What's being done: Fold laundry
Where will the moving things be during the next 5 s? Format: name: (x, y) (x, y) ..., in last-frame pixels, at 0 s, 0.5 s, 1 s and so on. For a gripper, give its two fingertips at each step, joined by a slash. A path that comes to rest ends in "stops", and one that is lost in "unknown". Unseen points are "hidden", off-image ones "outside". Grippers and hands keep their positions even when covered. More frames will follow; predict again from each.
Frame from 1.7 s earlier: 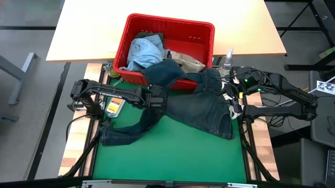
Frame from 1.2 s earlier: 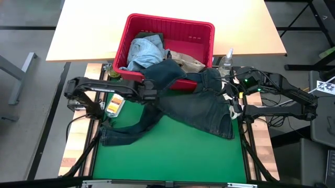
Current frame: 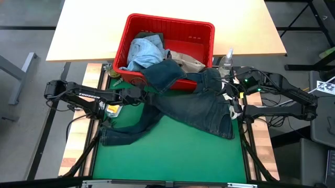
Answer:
dark blue jeans: (179, 105) (179, 105) (179, 105) (179, 105) (179, 104) (170, 90) (167, 89) (167, 90) (167, 90) (167, 90) (164, 89)
left gripper: (151, 101)/(149, 91) (151, 96)/(149, 89) (150, 91)/(149, 88) (147, 83)/(146, 80) (143, 75)/(142, 72) (110, 52)/(108, 49) (98, 52)/(96, 50) (99, 53)/(97, 50) (100, 53)/(98, 51) (97, 54)/(95, 52) (89, 53)/(87, 51)
right gripper: (220, 97)/(219, 92) (220, 97)/(219, 92) (220, 97)/(219, 92) (218, 99)/(218, 94) (216, 102)/(216, 96) (206, 109)/(205, 101) (198, 114)/(197, 105) (202, 119)/(200, 111) (206, 125)/(203, 117) (210, 127)/(207, 120) (214, 125)/(211, 118)

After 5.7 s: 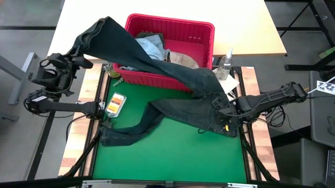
dark blue jeans: (161, 87) (159, 87) (157, 86) (164, 92) (170, 98) (170, 98) (170, 98) (171, 103) (172, 106) stops
left gripper: (77, 53)/(75, 51) (74, 54)/(72, 52) (76, 53)/(73, 50) (100, 67)/(94, 59) (125, 95)/(118, 84) (141, 112)/(135, 103) (142, 118)/(140, 110) (140, 120)/(142, 116) (133, 130)/(139, 126) (118, 143)/(127, 139) (111, 152)/(120, 151)

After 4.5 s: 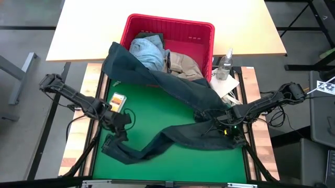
dark blue jeans: (172, 106) (172, 106) (172, 107) (173, 105) (174, 104) (175, 102) (176, 96) (176, 98) (175, 100) (175, 102) (174, 103)
left gripper: (118, 143)/(127, 139) (111, 152)/(120, 151) (115, 150)/(118, 149) (119, 141)/(122, 140) (123, 132)/(126, 130) (128, 120)/(130, 118) (137, 96)/(137, 93) (133, 108)/(133, 105) (129, 120)/(130, 118) (125, 132)/(127, 130) (122, 128)/(125, 126)

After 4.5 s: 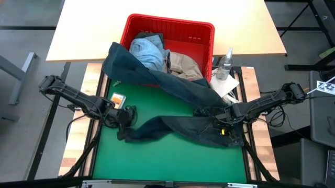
left gripper: (125, 132)/(127, 130) (122, 128)/(125, 126) (120, 125)/(123, 123) (124, 125)/(128, 123) (139, 132)/(144, 128) (144, 141)/(150, 137) (144, 146)/(151, 142) (139, 142)/(147, 138) (133, 131)/(140, 128) (132, 130)/(140, 126) (131, 129)/(139, 125)

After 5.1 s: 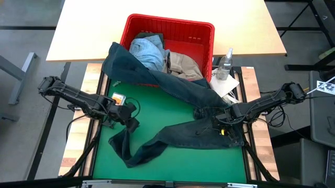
left gripper: (131, 129)/(139, 124) (131, 131)/(137, 128) (130, 134)/(134, 132) (131, 132)/(133, 131) (133, 123)/(134, 121) (135, 115)/(135, 111) (128, 126)/(129, 123) (122, 138)/(124, 135) (118, 148)/(120, 145) (116, 156)/(118, 153) (114, 164)/(116, 162)
right gripper: (215, 125)/(214, 122) (215, 125)/(213, 122) (215, 125)/(213, 122) (210, 124)/(209, 119) (198, 120)/(199, 112) (186, 115)/(189, 105) (182, 120)/(183, 111) (178, 124)/(177, 116) (176, 127)/(174, 119) (179, 127)/(177, 120) (182, 127)/(180, 122)

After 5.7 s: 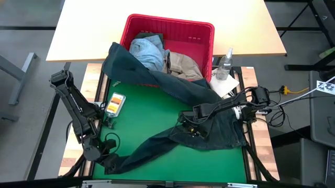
dark blue jeans: (172, 108) (170, 109) (169, 110) (169, 110) (169, 110) (169, 110) (169, 110) (170, 107) (174, 100) (175, 97) (173, 101)
left gripper: (111, 168)/(115, 166) (106, 165)/(109, 162) (105, 159)/(111, 155) (112, 151)/(121, 146) (118, 147)/(127, 142) (121, 144)/(128, 141) (125, 142)/(129, 140) (130, 132)/(132, 130) (135, 111)/(137, 108) (139, 111)/(140, 105) (139, 132)/(141, 124)
right gripper: (183, 127)/(181, 122) (185, 126)/(183, 122) (186, 126)/(185, 121) (187, 126)/(185, 121) (187, 126)/(185, 121) (187, 126)/(185, 121) (187, 126)/(185, 121) (188, 125)/(187, 121) (192, 121)/(191, 116) (197, 123)/(196, 118) (200, 130)/(199, 125)

